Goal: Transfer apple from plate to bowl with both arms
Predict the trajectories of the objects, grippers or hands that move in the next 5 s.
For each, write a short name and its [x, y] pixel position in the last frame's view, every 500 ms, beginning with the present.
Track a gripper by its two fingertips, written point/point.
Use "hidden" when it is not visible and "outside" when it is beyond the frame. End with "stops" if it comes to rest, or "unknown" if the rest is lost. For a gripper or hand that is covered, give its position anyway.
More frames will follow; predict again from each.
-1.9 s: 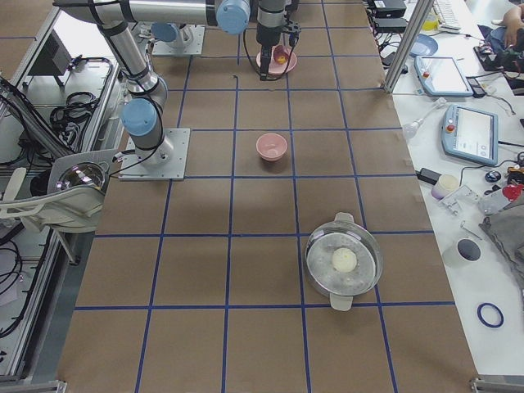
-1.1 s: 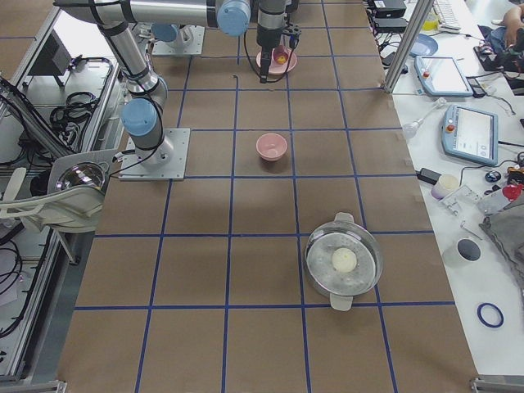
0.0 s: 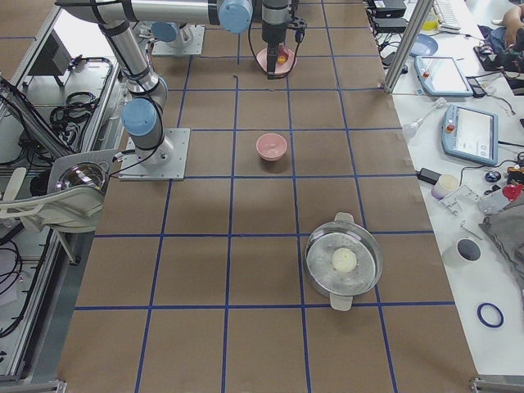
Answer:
robot's right gripper: [273, 63]/[271, 79] [273, 59]/[271, 75] [274, 57]/[271, 73] [274, 58]/[271, 74] [274, 57]/[272, 74] [274, 57]/[271, 74] [274, 58]/[272, 75] [285, 74]/[284, 90] [298, 111]/[302, 129] [289, 135]/[294, 154] [274, 145]/[278, 163]

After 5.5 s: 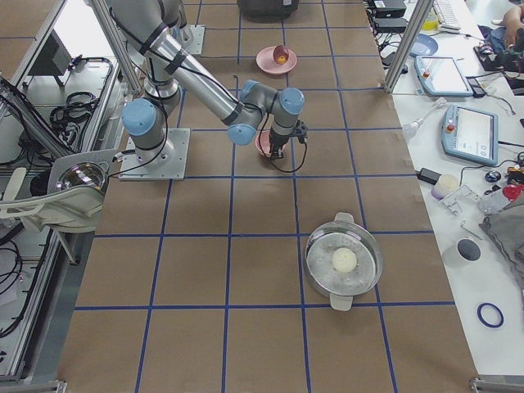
pink bowl: [270, 144] [276, 135] hidden hidden hidden [270, 103] stops
robot's left gripper: outside outside outside outside outside outside/[284, 0] [285, 10]/[286, 21] [284, 35]/[284, 46] [284, 47]/[285, 57] [284, 51]/[285, 60] [287, 47]/[288, 55]
robot's right gripper: [271, 153]/[273, 160] [276, 149]/[276, 150] [277, 122]/[278, 123] [274, 112]/[274, 113] [271, 112]/[271, 115] [278, 98]/[279, 113] [292, 77]/[293, 95] [298, 70]/[298, 89] [298, 65]/[297, 84] stops

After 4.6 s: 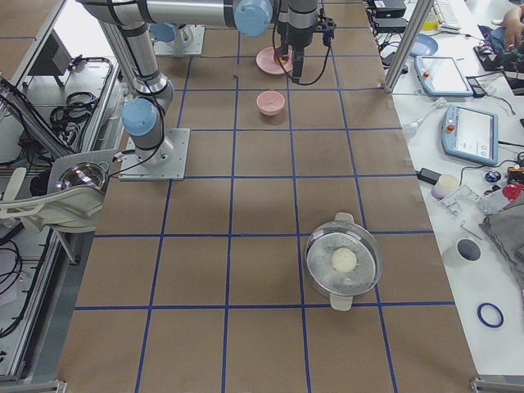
red and yellow apple: [281, 55] [281, 59] [282, 63] [281, 71] [277, 85] [273, 97] [272, 100] stops
robot's left gripper: [284, 52]/[285, 59] [287, 46]/[288, 54] [290, 50]/[293, 57] [283, 74]/[287, 82] [280, 88]/[283, 96] [277, 91]/[280, 100] [276, 91]/[279, 100] [276, 89]/[279, 100] [285, 75]/[288, 86] [294, 37]/[296, 46] outside/[288, 8]

